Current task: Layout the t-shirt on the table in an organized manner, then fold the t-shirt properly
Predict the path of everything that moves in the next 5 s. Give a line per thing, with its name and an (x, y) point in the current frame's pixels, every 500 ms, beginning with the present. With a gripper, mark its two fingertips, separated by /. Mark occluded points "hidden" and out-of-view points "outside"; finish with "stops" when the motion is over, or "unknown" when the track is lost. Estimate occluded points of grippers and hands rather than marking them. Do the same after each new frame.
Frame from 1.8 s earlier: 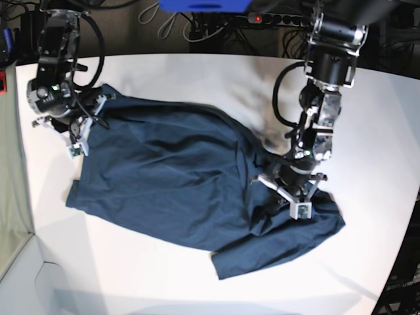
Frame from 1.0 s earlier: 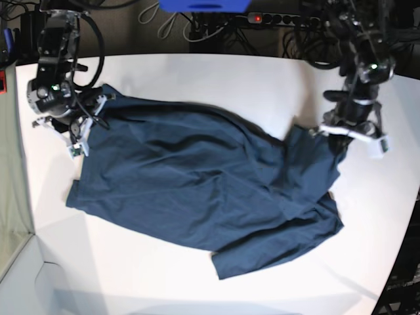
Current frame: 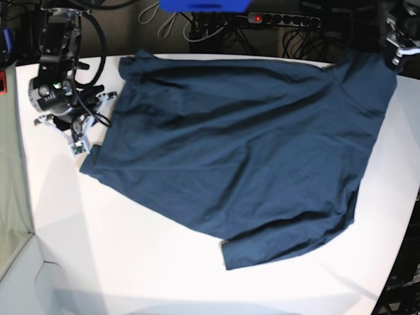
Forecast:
dark blue t-shirt: (245, 148) (244, 148) (244, 148) (244, 148) (235, 148) (221, 146) (207, 144) (193, 142) (195, 141) (202, 140) (198, 138)
robot's left gripper: (390, 67)/(390, 67) (373, 59)/(368, 67) (380, 69)/(374, 77) (417, 120)/(414, 129) (409, 121)/(410, 131) (388, 129)/(387, 139) (336, 145)/(328, 165) (319, 152)/(305, 162) (317, 166)/(315, 167) (295, 177)/(293, 176) (260, 168)/(257, 165)
robot's right gripper: (93, 122)/(83, 126) (95, 121)/(84, 125) (114, 119)/(103, 123) (134, 121)/(131, 122) (105, 124)/(104, 124) (43, 149)/(42, 149) (78, 134)/(77, 134) (79, 131)/(78, 132) stops

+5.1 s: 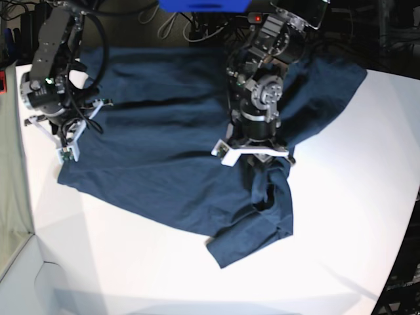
dark blue t-shirt: (198, 138) (198, 138) (198, 138) (198, 138) (198, 138) (202, 138) (216, 138) (218, 136) (218, 136) (217, 140) (216, 143)
robot's left gripper: (262, 170)/(255, 163) (302, 175)/(272, 159) (356, 140)/(323, 146) (345, 120)/(317, 128) (325, 115)/(321, 116) (355, 117)/(354, 117) (377, 68)/(377, 68) (377, 58)/(371, 64) (389, 69)/(377, 82) (392, 79)/(380, 92) (398, 77)/(387, 90)
robot's right gripper: (81, 131)/(80, 132) (81, 131)/(80, 131) (87, 132)/(86, 132) (90, 132)/(89, 133) (90, 134)/(89, 134) (90, 134)/(89, 134) (97, 135)/(96, 135) (100, 132)/(99, 132) (121, 167)/(120, 168) (140, 184)/(139, 184) (108, 216)/(107, 216)

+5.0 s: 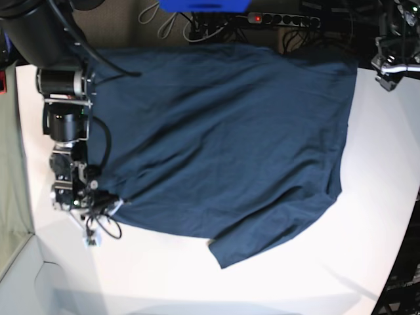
dark blue t-shirt: (216, 143) (216, 143) (216, 143) (216, 143) (216, 143) (216, 142) (221, 142) (227, 142) (226, 142) (222, 142) (218, 142)
robot's left gripper: (398, 77)/(387, 90) (401, 122)/(392, 136) (359, 140)/(348, 152) (364, 121)/(354, 134) (351, 132)/(343, 142) (341, 135)/(339, 136) (364, 159)/(363, 160) (380, 159)/(379, 160) (378, 142)/(375, 143) (399, 143)/(373, 156) (356, 143)/(329, 152)
robot's right gripper: (108, 216)/(107, 216) (119, 210)/(118, 210) (116, 172)/(115, 172) (110, 171)/(110, 171) (111, 171)/(110, 171) (111, 171)/(110, 171) (113, 168)/(112, 168) (118, 160)/(117, 160) (109, 165)/(108, 165) (109, 164)/(108, 164) (81, 173)/(80, 173)

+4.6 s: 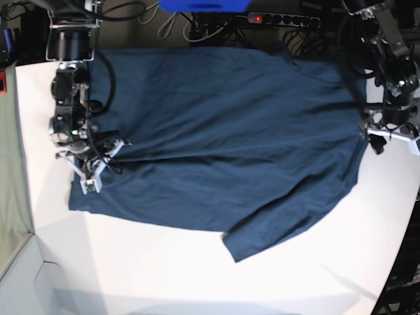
dark blue t-shirt: (222, 142) (217, 142) (211, 142) (230, 145) (249, 148) (264, 151) (264, 151) (286, 150) (299, 151) (299, 151) (266, 159)
robot's left gripper: (399, 140)/(375, 153) (353, 143)/(325, 152) (295, 117)/(273, 118) (317, 141)/(310, 142) (353, 210)/(345, 212) (213, 128)/(204, 125) (223, 93)/(220, 91) (309, 111)/(306, 110) (330, 113)/(326, 112) (325, 113)/(321, 112) (340, 131)/(340, 131)
robot's right gripper: (104, 164)/(104, 164) (74, 182)/(73, 182) (96, 191)/(95, 191) (98, 172)/(98, 172) (102, 165)/(101, 165) (97, 169)/(96, 169) (96, 172)/(95, 172) (103, 180)/(102, 180) (201, 208)/(200, 209) (228, 194)/(227, 194) (149, 197)/(149, 197)

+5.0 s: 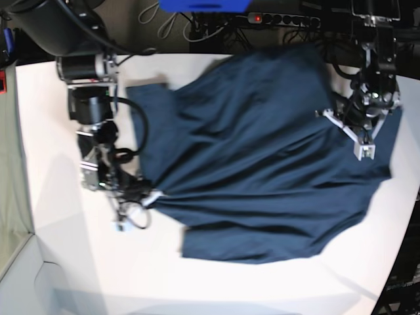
dark blue t-shirt: (266, 159) (258, 157) (250, 155) (267, 158) (290, 163) (290, 163) (270, 160) (251, 158) (235, 156) (235, 156) (252, 160)
robot's left gripper: (340, 131)/(340, 131) (321, 189)/(321, 189) (273, 114)/(273, 114) (299, 116)/(299, 116) (349, 162)/(349, 162) (350, 185)/(349, 185) (331, 115)/(330, 115) (356, 194)/(355, 194) (342, 189)/(341, 189) (284, 93)/(284, 93) (355, 121)/(354, 121)
robot's right gripper: (149, 197)/(149, 197) (135, 153)/(135, 153) (161, 168)/(160, 169) (172, 198)/(171, 198) (183, 200)/(183, 200) (186, 199)/(186, 199) (142, 180)/(142, 180) (125, 121)/(124, 122) (121, 149)/(120, 149) (129, 182)/(128, 182) (134, 179)/(134, 179)

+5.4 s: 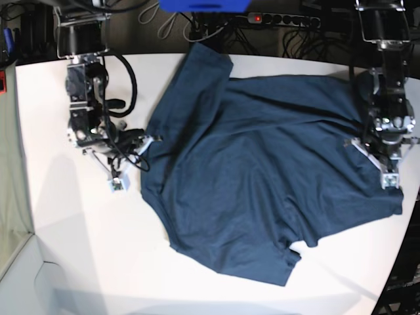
dark blue t-shirt: (261, 161) (260, 161) (248, 160) (222, 155) (245, 158) (251, 159) (249, 160) (238, 161) (222, 161) (227, 160) (236, 157)
robot's left gripper: (377, 160)/(377, 160) (374, 144)/(373, 144) (387, 142)/(386, 142) (346, 161)/(345, 161) (376, 166)/(376, 166) (385, 198)/(384, 198) (379, 161)/(379, 161) (361, 196)/(361, 196) (350, 190)/(350, 190) (339, 118)/(338, 118) (366, 113)/(366, 113)
robot's right gripper: (139, 161)/(138, 161) (175, 144)/(174, 145) (107, 144)/(106, 144) (100, 152)/(100, 152) (100, 153)/(99, 153) (132, 180)/(132, 180) (131, 163)/(130, 163) (95, 163)/(95, 163) (94, 180)/(93, 180) (102, 195)/(102, 195) (114, 196)/(113, 196)

